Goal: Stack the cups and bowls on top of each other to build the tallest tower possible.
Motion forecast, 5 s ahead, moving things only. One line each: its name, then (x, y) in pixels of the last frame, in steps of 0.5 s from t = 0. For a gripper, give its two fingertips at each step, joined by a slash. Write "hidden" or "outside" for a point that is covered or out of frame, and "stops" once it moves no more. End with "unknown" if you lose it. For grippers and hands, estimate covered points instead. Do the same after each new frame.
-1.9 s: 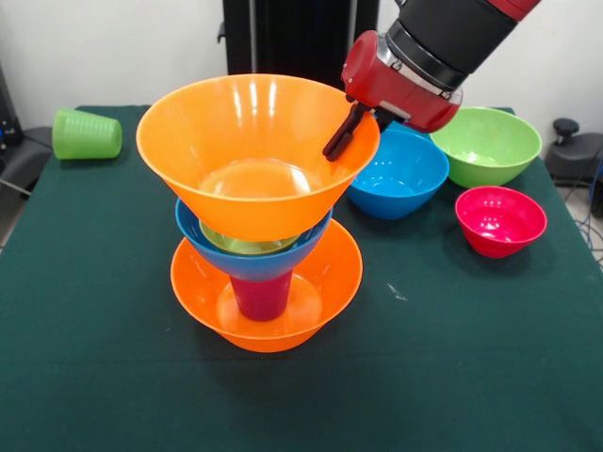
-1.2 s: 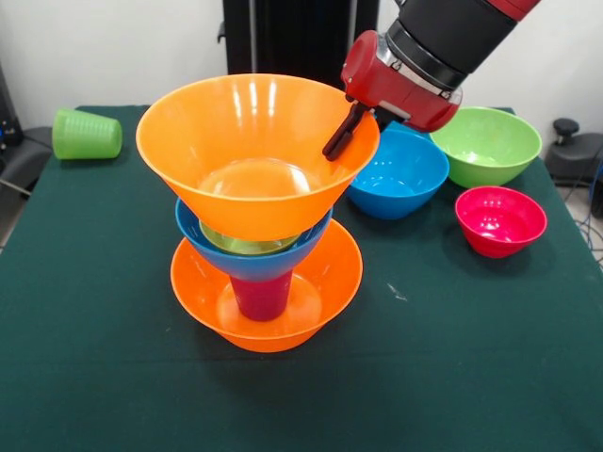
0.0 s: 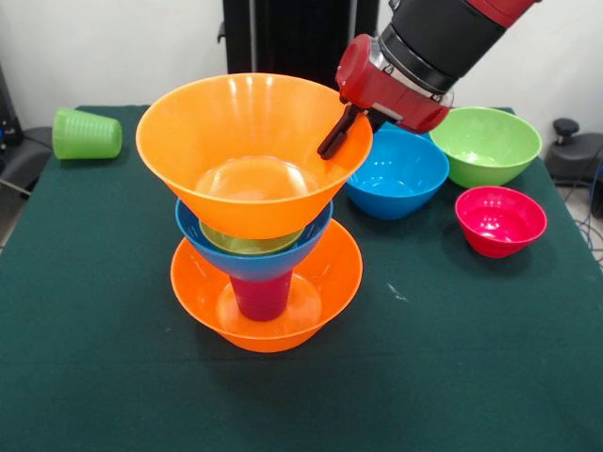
large orange bowl: (254, 156) (254, 160) (253, 162) (252, 166) (251, 168) stops
gripper: (334, 161)/(334, 161) (331, 164)/(331, 164) (330, 166)/(330, 166) (327, 172)/(327, 172) (325, 174)/(325, 174) (325, 174)/(325, 174) (325, 174)/(325, 174) (325, 174)/(325, 174) (325, 174)/(325, 174) (328, 176)/(321, 173) (340, 181)/(309, 167)

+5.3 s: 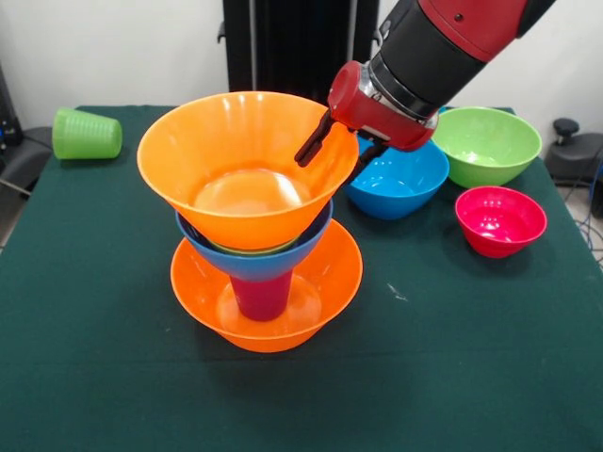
gripper: (340, 181)/(309, 167) (341, 181)/(310, 167) (362, 170)/(332, 156) (391, 146)/(363, 131) (413, 120)/(387, 102) (428, 97)/(402, 77) (445, 98)/(416, 79) (479, 105)/(447, 90) (501, 123)/(469, 113) (519, 145)/(487, 139) (539, 155)/(507, 152)

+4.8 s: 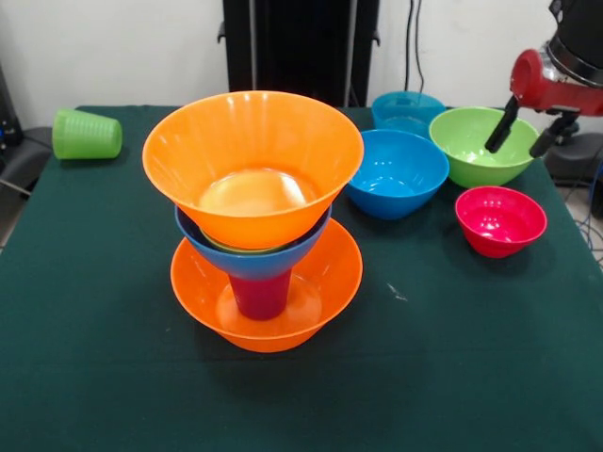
gripper: (531, 154)/(498, 150) (547, 155)/(515, 152) (559, 153)/(527, 150) (556, 158)/(523, 155) (532, 177)/(498, 174) (529, 177)/(495, 174) (530, 177)/(496, 175) (526, 178)/(493, 176) (502, 181)/(470, 178) (486, 182)/(453, 178) (486, 178)/(452, 174)

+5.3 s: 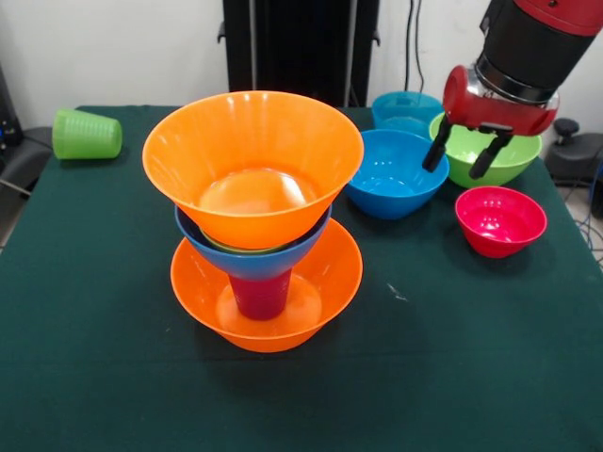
gripper: (474, 177)/(440, 171) (458, 174)/(424, 168) (452, 173)/(418, 167) (451, 172)/(418, 165) (447, 172)/(413, 166) (437, 172)/(404, 166) (436, 180)/(402, 175) (438, 181)/(405, 177) (440, 177)/(407, 172) (456, 158)/(423, 153) (466, 151)/(432, 146)

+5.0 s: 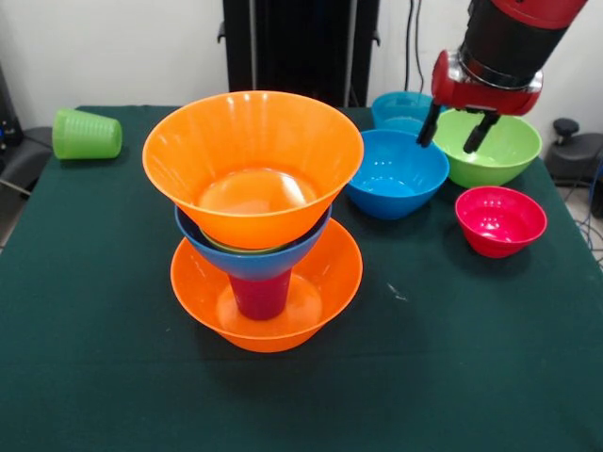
gripper: (466, 151)/(432, 146) (462, 164)/(429, 160) (458, 169)/(425, 164) (450, 168)/(418, 163) (451, 125)/(417, 118) (451, 18)/(413, 9) outside outside outside outside outside

